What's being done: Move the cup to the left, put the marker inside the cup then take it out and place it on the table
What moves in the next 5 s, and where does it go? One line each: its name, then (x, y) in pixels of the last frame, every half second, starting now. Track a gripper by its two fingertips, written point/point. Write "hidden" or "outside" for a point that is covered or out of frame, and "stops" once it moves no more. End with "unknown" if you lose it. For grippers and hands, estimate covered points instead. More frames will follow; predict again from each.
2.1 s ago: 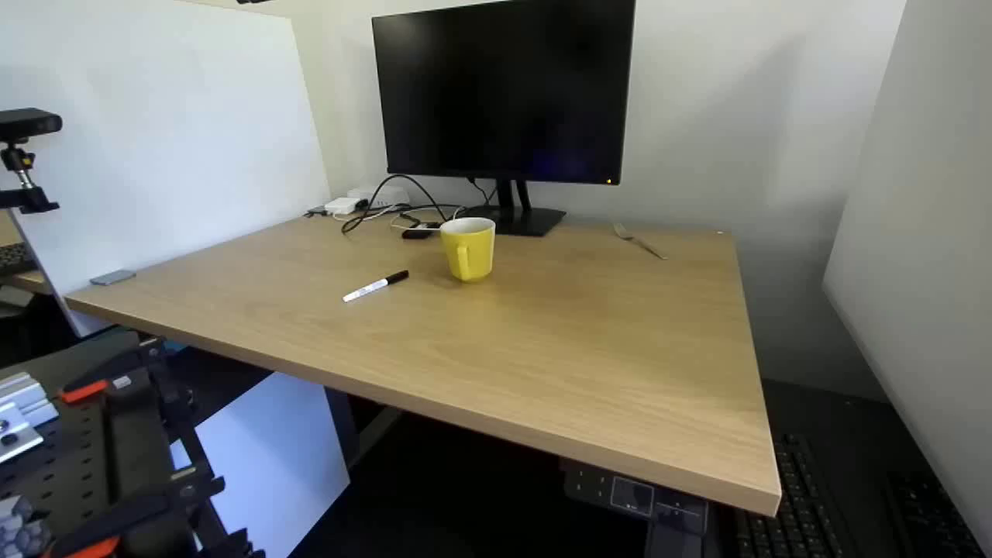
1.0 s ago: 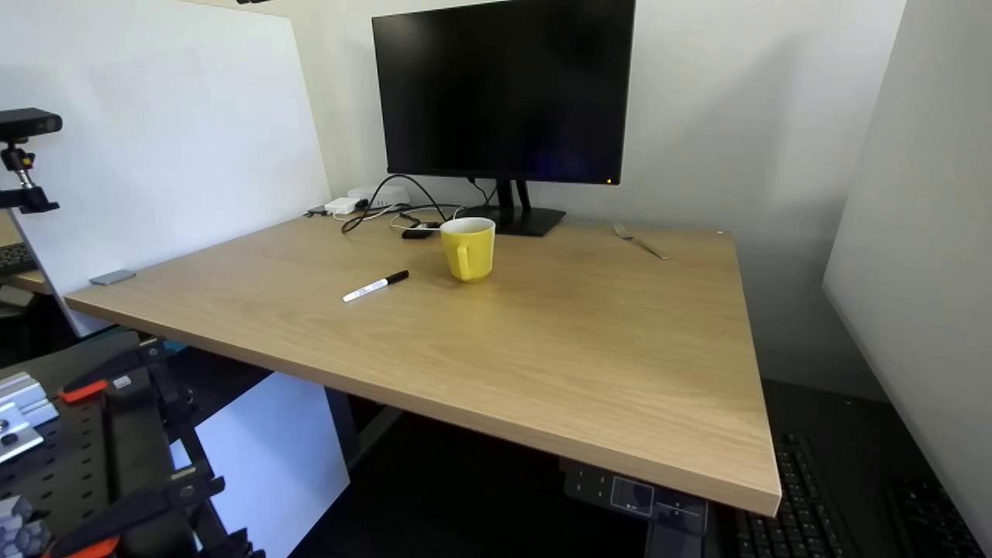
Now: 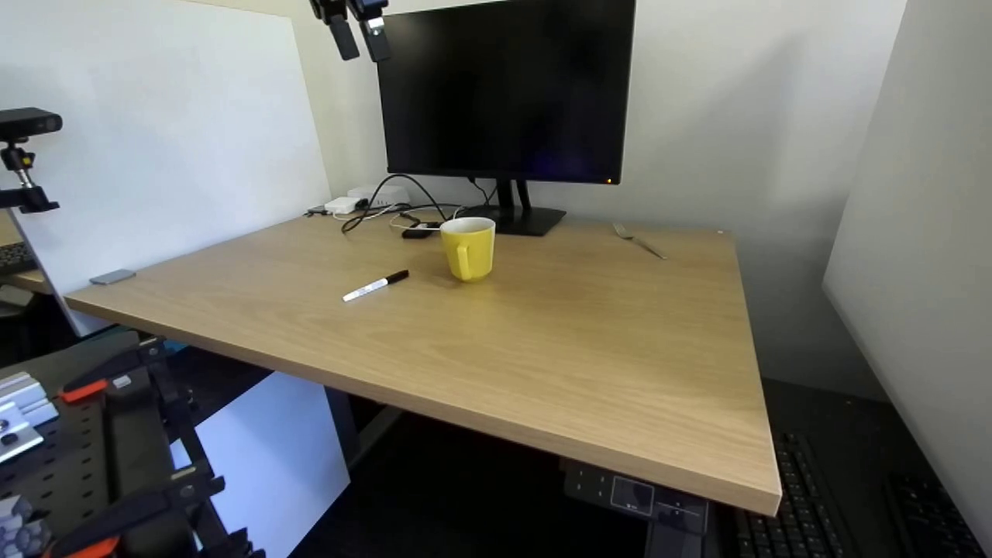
yellow cup: (468, 250) (468, 250) (468, 250) (468, 250) (468, 250) (468, 250) (468, 249) (465, 248) (459, 246) (436, 209) (384, 210)
gripper: (383, 59)/(352, 58) (466, 101)/(430, 101) (500, 155)/(464, 153) (497, 197)/(464, 192) (495, 222)/(462, 215) (488, 237)/(457, 228) (481, 244)/(455, 234) (476, 242)/(465, 238) (474, 235)/(472, 234) (452, 195)/(449, 194) (401, 194)/(398, 193)

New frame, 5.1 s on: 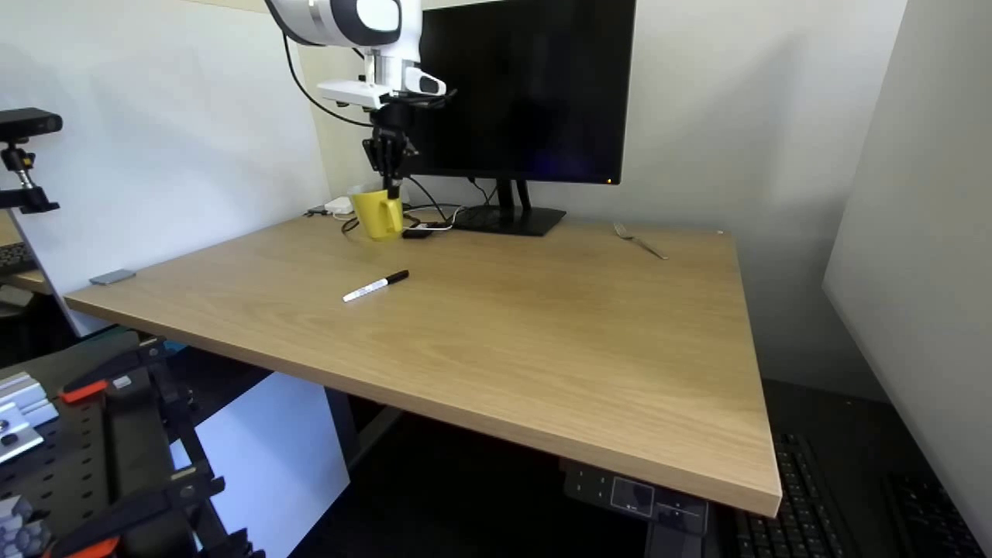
yellow cup: (377, 211) (335, 225) (294, 240) (257, 252) (245, 256) stops
gripper: (394, 197)/(391, 196) (335, 208)/(332, 207) (306, 224)/(302, 223) (279, 235)/(275, 234) (265, 239)/(261, 238) (271, 240)/(256, 237) (288, 219)/(250, 213) (326, 165)/(282, 161) (389, 140)/(347, 141) (387, 171)/(351, 168) (378, 191)/(344, 185)

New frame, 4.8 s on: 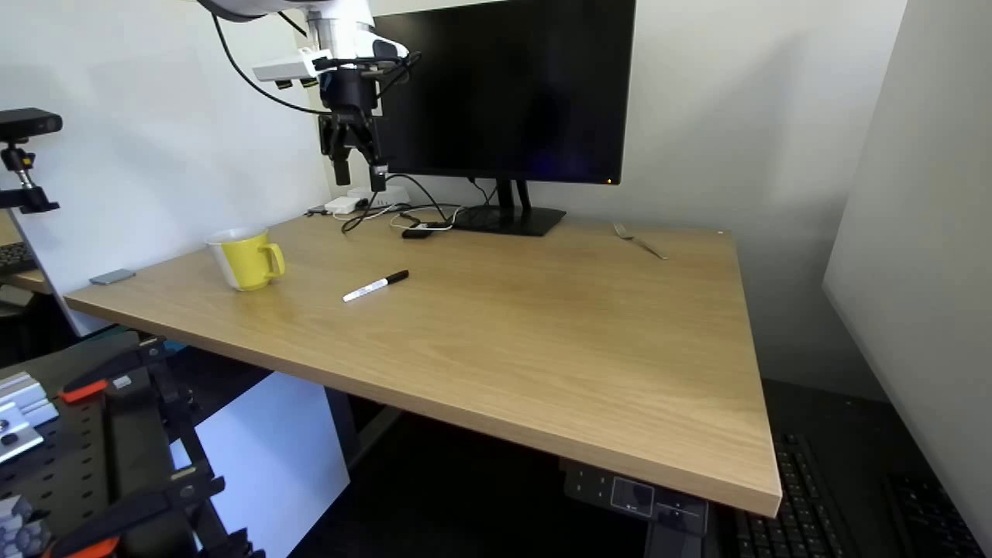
gripper: (379, 190)/(345, 184) (378, 191)/(344, 185) (376, 196)/(342, 190) (369, 217)/(334, 210) (373, 235)/(339, 227) (370, 256)/(338, 246) (362, 286)/(331, 272) (359, 296)/(329, 281) (355, 301)/(330, 288) (352, 298)/(342, 293) (347, 295)/(343, 293)

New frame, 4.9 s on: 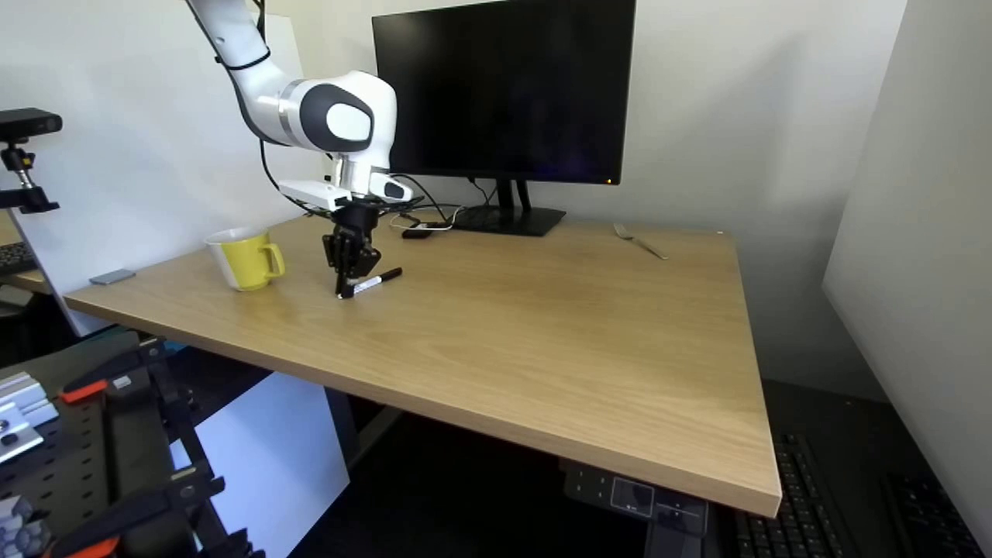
white marker with black cap: (370, 282) (375, 250) (374, 206) (364, 168) (354, 151) (335, 144) (312, 152) (291, 164) (266, 178) (249, 190) (232, 186)
gripper: (348, 296)/(344, 294) (352, 266)/(348, 264) (345, 212)/(342, 210) (334, 171)/(331, 168) (326, 145)/(324, 141) (301, 135)/(299, 131) (277, 136)/(276, 132) (259, 146)/(258, 142) (233, 158)/(231, 154) (214, 178)/(213, 174) (199, 166)/(198, 161)

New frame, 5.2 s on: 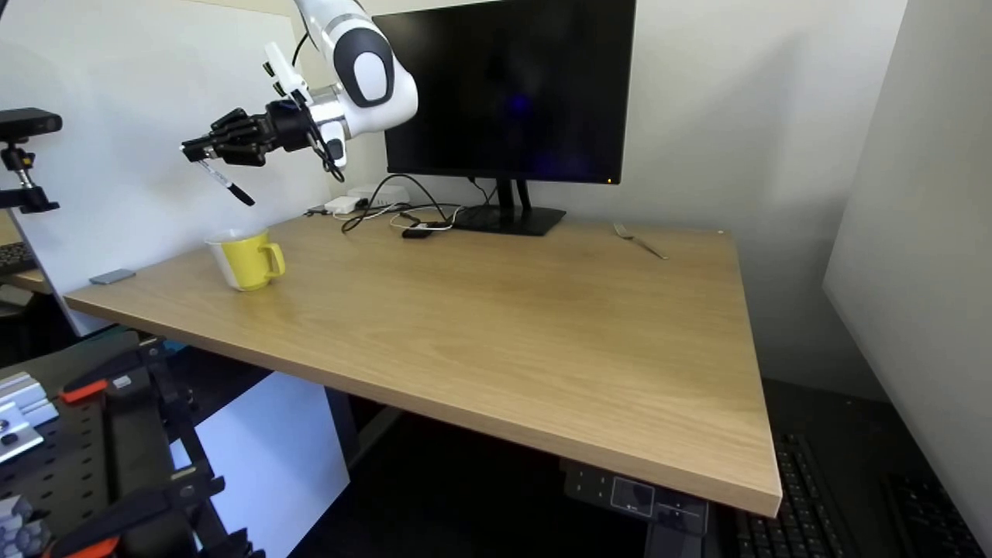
white marker with black cap: (225, 181) (195, 183) (187, 192) (195, 206) (206, 217) (216, 224) (221, 226) (224, 234) (227, 244) stops
gripper: (187, 159)/(186, 155) (153, 158)/(152, 154) (146, 167)/(144, 163) (157, 184)/(154, 180) (172, 198)/(169, 195) (184, 206)/(181, 203) (190, 207)/(187, 204) (193, 218)/(190, 215) (200, 228)/(197, 225) (209, 232)/(205, 229) (220, 237)/(204, 225)

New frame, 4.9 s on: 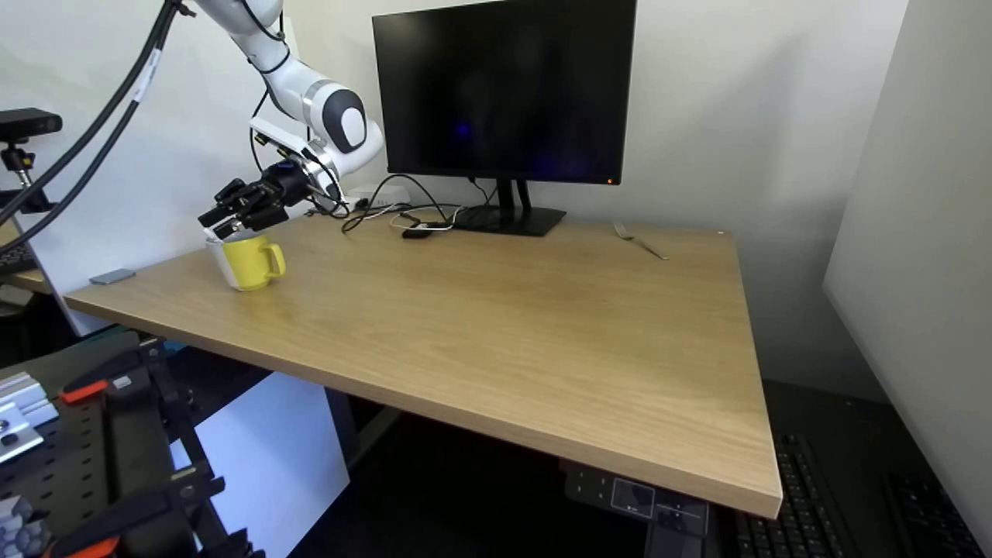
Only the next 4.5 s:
gripper: (218, 236)/(204, 226) (243, 230)/(213, 211) (281, 209)/(248, 194) (314, 199)/(281, 189) (323, 188)/(290, 179) (301, 188)/(265, 181) (296, 178)/(257, 170) (295, 178)/(256, 171) (296, 178)/(256, 170) (301, 158)/(261, 154)

